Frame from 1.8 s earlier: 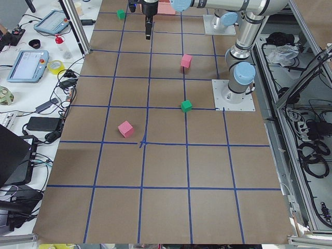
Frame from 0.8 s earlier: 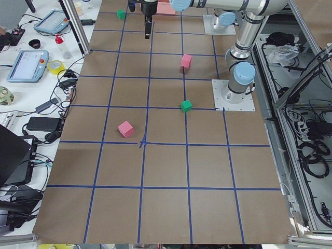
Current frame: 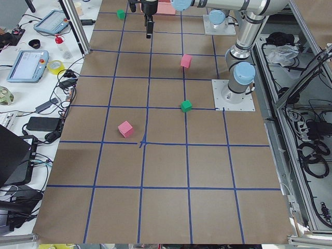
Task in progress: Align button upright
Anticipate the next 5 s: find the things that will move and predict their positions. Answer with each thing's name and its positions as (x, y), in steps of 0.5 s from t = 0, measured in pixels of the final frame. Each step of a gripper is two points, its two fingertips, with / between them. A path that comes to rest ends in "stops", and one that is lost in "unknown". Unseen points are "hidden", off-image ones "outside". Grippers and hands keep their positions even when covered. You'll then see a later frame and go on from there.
robot's right gripper: outside outside outside outside (158, 1)/outside (158, 5)/outside (158, 7)/(160, 1) (159, 8)/(160, 3) stops

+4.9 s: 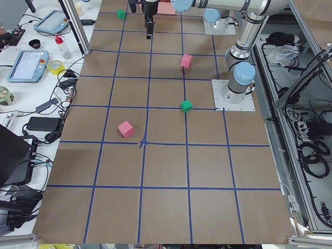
robot's right gripper: (158, 7)/(159, 5) (156, 2)/outside outside outside (140, 18)/(140, 15) (144, 41)/(144, 38) (147, 53)/(147, 49) (148, 56)/(148, 53) stops

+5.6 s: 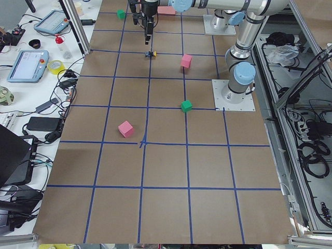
robot's left gripper: (148, 40)/(146, 29) (149, 39)/(147, 28) (150, 36)/(147, 25) (152, 39)/(148, 29) (159, 46)/(155, 37) (161, 53)/(159, 44) (161, 55)/(158, 46) (155, 56)/(154, 47) (155, 55)/(155, 47) (154, 58)/(155, 50) (154, 58)/(154, 53)
robot's right gripper: (147, 46)/(146, 39) (153, 14)/(153, 7) outside outside outside outside outside outside stops

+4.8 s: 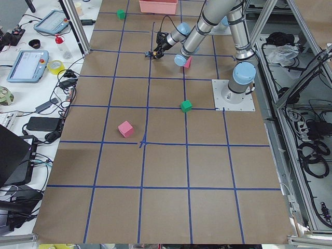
yellow-capped push button: (150, 54) (149, 51) (147, 48) (146, 46) (147, 45) (147, 44) hidden hidden hidden (148, 50) (148, 49)
robot's left gripper: (154, 59)/(155, 52) (153, 57)/(154, 53) (150, 51)/(150, 47) (151, 49)/(150, 44) (153, 42)/(150, 38) (151, 43)/(147, 40) (152, 47)/(148, 44) (152, 47)/(148, 44) (153, 47)/(147, 44) (150, 45)/(140, 38) (141, 38)/(130, 29)

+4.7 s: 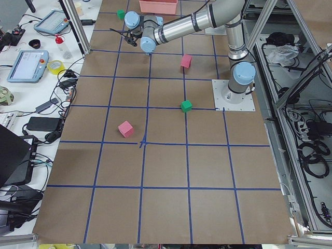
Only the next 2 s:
robot's left gripper: (147, 42)/(137, 35) (139, 37)/(129, 27) (139, 39)/(135, 27) (143, 39)/(144, 28) (140, 31)/(142, 21)

